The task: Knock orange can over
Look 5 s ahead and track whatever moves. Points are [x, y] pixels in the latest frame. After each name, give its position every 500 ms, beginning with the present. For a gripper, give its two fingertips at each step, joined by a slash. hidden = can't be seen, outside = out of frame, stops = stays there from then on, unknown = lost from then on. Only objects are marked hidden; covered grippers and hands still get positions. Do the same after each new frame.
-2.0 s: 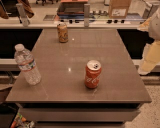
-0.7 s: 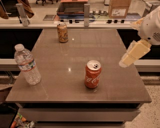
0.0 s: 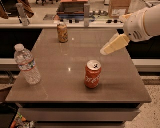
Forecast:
robot gripper: [102, 52]/[120, 18] [97, 48]/[117, 15] [95, 45]/[115, 14] [87, 45]/[107, 18] [78, 47]/[100, 24] [73, 46]/[94, 26] [68, 44]/[88, 25] [66, 41]/[84, 24] [64, 39]/[82, 23] [61, 37]/[80, 23] [59, 36]/[77, 23]

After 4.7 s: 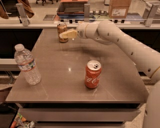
robot gripper: [61, 36]/[79, 23] [58, 36]/[76, 23] [55, 37]/[73, 24] [54, 36]/[69, 26] [55, 34]/[62, 28] [55, 34]/[61, 28] [55, 33]/[61, 28] [55, 33]/[61, 28] [56, 34]/[62, 28] [57, 34]/[62, 28] [59, 35]/[64, 29]

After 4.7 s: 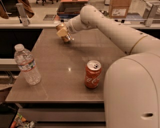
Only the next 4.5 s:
orange can: [64, 32] [65, 33] [67, 33] [68, 35] [66, 36] [65, 37] [64, 37] stops
robot gripper: [58, 34]/[63, 28] [60, 35]/[65, 29] [62, 36]/[66, 30] [63, 38]/[67, 32] [62, 40]/[66, 33] [61, 41]/[65, 34] [60, 41]/[64, 34] [59, 41]/[64, 34] [57, 44]/[65, 33] [56, 46]/[66, 32]

